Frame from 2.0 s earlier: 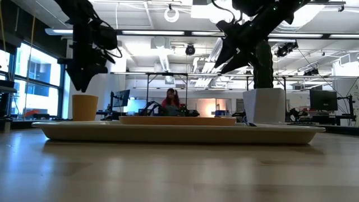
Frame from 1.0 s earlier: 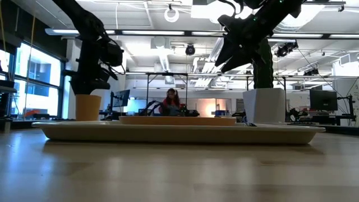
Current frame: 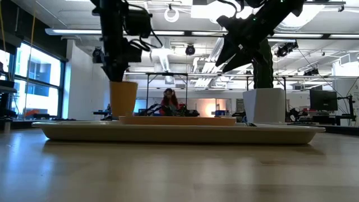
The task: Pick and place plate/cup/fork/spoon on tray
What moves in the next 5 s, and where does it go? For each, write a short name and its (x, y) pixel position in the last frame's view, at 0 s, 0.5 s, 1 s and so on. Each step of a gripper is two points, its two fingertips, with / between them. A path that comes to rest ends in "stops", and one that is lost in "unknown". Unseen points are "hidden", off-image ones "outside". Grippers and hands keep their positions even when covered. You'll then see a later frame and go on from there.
orange cup: (123, 100) (130, 107) (130, 107) (130, 107) (129, 107) (128, 107) (129, 107) (129, 107) (129, 107) (131, 107) (134, 107)
orange plate: (178, 122) (178, 122) (178, 122) (178, 122) (178, 120) (181, 120) (185, 122) (185, 122) (186, 122) (188, 122) (194, 122)
beige tray: (178, 132) (178, 132) (178, 132) (178, 132) (178, 132) (178, 132) (179, 132) (179, 132) (179, 132) (182, 133) (189, 133)
robot's left gripper: (119, 89)/(119, 89) (124, 99)/(124, 99) (124, 99)/(125, 99) (123, 98)/(126, 98) (120, 70)/(125, 69) (115, 43)/(120, 40) (110, 44)/(115, 41) (73, 90)/(79, 88) (68, 118)/(73, 116) (76, 120)/(81, 117) (85, 127)/(91, 123)
robot's right gripper: (216, 67)/(222, 72) (221, 67)/(227, 72) (221, 67)/(228, 72) (221, 62)/(228, 68) (226, 95)/(235, 100) (219, 124)/(229, 128) (237, 92)/(246, 97) (284, 97)/(293, 98) (278, 123)/(292, 129) (278, 129)/(292, 135) (280, 129)/(293, 135)

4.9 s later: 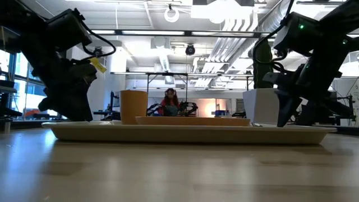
orange cup: (134, 107) (134, 107) (132, 106) (135, 104) (135, 103) (132, 101) (132, 96) (131, 97) (127, 105) (125, 112) (126, 112)
orange plate: (193, 122) (196, 122) (198, 122) (202, 120) (201, 119) (199, 118) (194, 116) (192, 116) (196, 119) (199, 122) (199, 122)
beige tray: (188, 133) (193, 133) (195, 134) (199, 132) (199, 131) (194, 130) (191, 128) (188, 128) (187, 131) stops
metal fork: (256, 125) (258, 125) (262, 125) (264, 125) (264, 125) hidden hidden hidden hidden hidden hidden
robot's left gripper: (86, 125)/(91, 121) (80, 129)/(86, 124) (73, 128)/(80, 121) (81, 124)/(87, 117) (79, 123)/(85, 116) (72, 124)/(78, 117) (72, 108)/(78, 99) (76, 89)/(77, 87) (90, 77)/(90, 77) (112, 68)/(113, 64) (123, 81)/(120, 84)
robot's right gripper: (279, 129)/(293, 135) (286, 131)/(297, 136) (294, 131)/(306, 137) (295, 132)/(307, 137) (294, 131)/(306, 137) (292, 129)/(304, 135) (286, 103)/(296, 111) (287, 91)/(295, 98) (283, 88)/(291, 95) stops

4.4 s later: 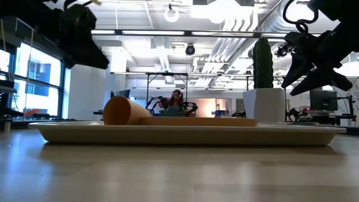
orange cup: (125, 112) (126, 112) (127, 113) (128, 113) (129, 113) (123, 110) (109, 102) (130, 94) (108, 103) (120, 105) (122, 105)
robot's left gripper: (107, 68)/(108, 64) (122, 78)/(120, 79) (125, 93)/(121, 100) (119, 92)/(111, 99) (122, 101)/(116, 106) (122, 88)/(122, 88) (112, 97)/(112, 97) (128, 80)/(128, 80) (115, 93)/(115, 93) (125, 83)/(124, 83) (121, 86)/(121, 86)

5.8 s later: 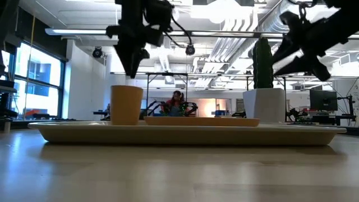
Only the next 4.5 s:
robot's left gripper: (132, 80)/(128, 78) (149, 26)/(150, 21) (118, 14)/(118, 14) (104, 36)/(104, 36) (96, 44)/(96, 44) (90, 48)/(90, 48) (81, 37)/(81, 37) stops
robot's right gripper: (266, 69)/(273, 77) (277, 5)/(277, 6) (299, 8)/(299, 8) (293, 37)/(293, 37) (292, 39)/(292, 39) (293, 44)/(293, 44) stops

